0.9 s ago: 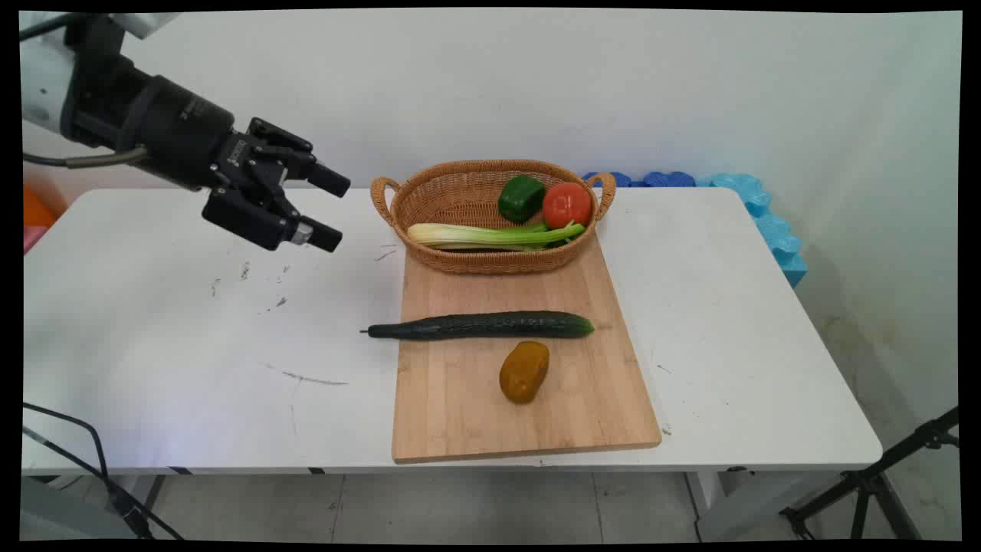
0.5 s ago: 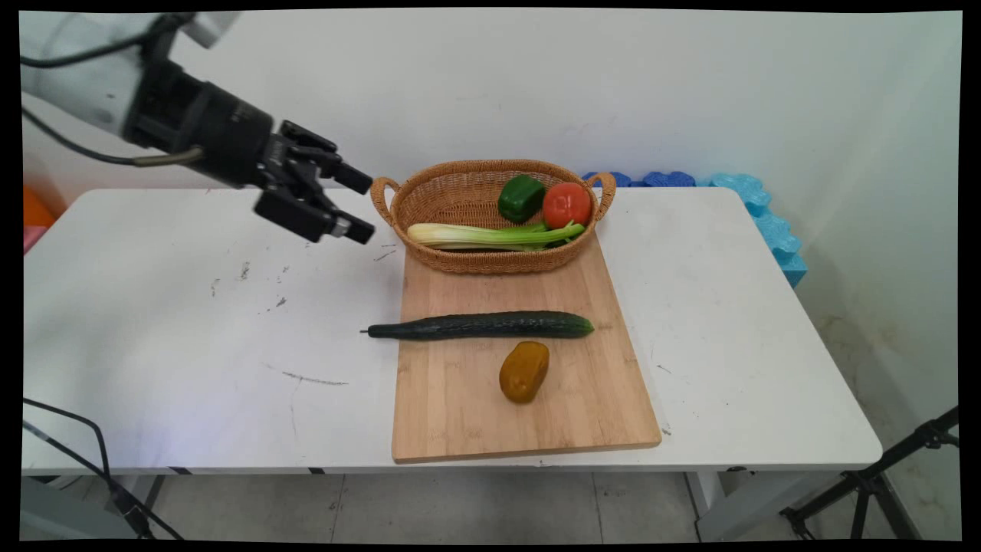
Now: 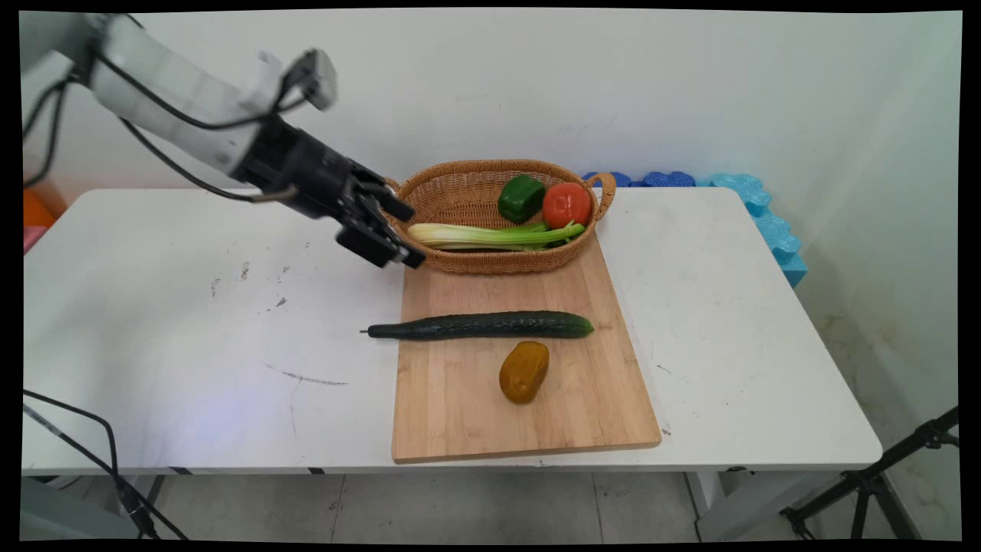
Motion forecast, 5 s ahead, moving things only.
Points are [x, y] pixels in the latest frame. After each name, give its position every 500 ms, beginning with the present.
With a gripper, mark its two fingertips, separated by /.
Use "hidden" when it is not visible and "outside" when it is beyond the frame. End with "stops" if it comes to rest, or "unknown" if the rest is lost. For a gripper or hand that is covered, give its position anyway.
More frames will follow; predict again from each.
long dark green cucumber: [481, 325] [481, 325] [481, 325] [481, 325] [482, 324] [490, 306] [496, 262] [487, 198] [466, 177] [449, 177] [441, 187]
black robot gripper: [411, 215]/[422, 261] [439, 247]/[452, 292] [454, 276]/[465, 320] [465, 294]/[473, 335] [477, 306]/[478, 331] [487, 295]/[486, 313] [492, 252]/[490, 269] [481, 187]/[478, 203] [465, 167]/[462, 180] [453, 169]/[449, 180] [448, 181]/[445, 192]

